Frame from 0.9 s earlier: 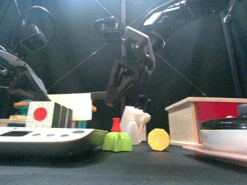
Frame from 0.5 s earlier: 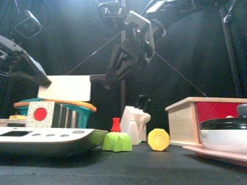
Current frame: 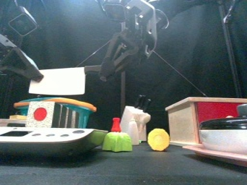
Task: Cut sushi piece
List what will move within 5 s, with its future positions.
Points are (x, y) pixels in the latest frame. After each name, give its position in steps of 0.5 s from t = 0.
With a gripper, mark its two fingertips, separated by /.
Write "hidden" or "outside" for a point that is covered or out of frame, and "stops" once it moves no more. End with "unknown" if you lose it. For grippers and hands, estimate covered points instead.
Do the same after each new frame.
toy cleaver with white blade and black handle: (62, 80) (61, 84) (60, 87) (60, 89) (59, 91) (59, 91) (59, 90) (60, 91) stops
left gripper: (41, 79)/(40, 78) (38, 84)/(38, 83) (37, 87)/(36, 86) (37, 89)/(36, 87) (36, 90)/(35, 88) (36, 89)/(35, 88) (36, 88)/(36, 87) (37, 89)/(37, 88) stops
right gripper: (103, 78)/(105, 79) (103, 81)/(105, 82) (103, 83)/(105, 84) (103, 85)/(106, 86) (103, 88)/(106, 89) (103, 90)/(106, 91) (104, 89)/(106, 90) (104, 90)/(106, 91) stops

